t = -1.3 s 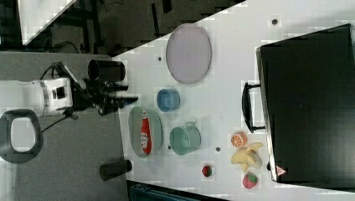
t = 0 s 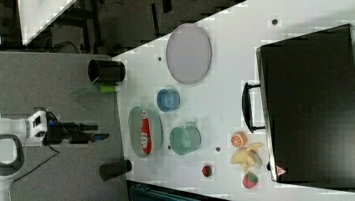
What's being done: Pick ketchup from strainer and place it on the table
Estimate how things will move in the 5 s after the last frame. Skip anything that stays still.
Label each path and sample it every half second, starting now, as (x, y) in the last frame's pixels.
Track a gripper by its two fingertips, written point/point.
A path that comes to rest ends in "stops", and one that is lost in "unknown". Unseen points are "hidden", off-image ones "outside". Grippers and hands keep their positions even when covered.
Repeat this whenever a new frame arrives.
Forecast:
red ketchup bottle: (146, 134) (146, 134) (146, 134) (146, 134) (146, 133) (145, 131) (134, 128) (122, 125) (110, 122) (133, 105) (156, 88)
robot gripper: (109, 136)/(98, 127) (107, 141)/(97, 138) (124, 142)/(114, 143) (141, 143)/(132, 145) (151, 144)/(142, 145) (150, 142)/(146, 142) (140, 140)/(136, 140) (128, 138)/(124, 138) (116, 136)/(112, 136) (139, 121)/(135, 120) (162, 106)/(158, 104)

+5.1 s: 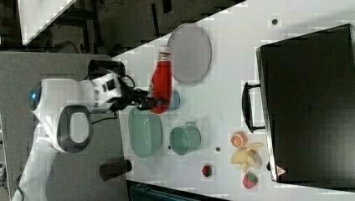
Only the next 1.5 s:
red ketchup bottle: (161, 84) (186, 95) (206, 104) (217, 110)
robot gripper: (168, 103)/(163, 100) (190, 113)/(186, 111) (207, 121)/(203, 119) (215, 125)/(211, 123)

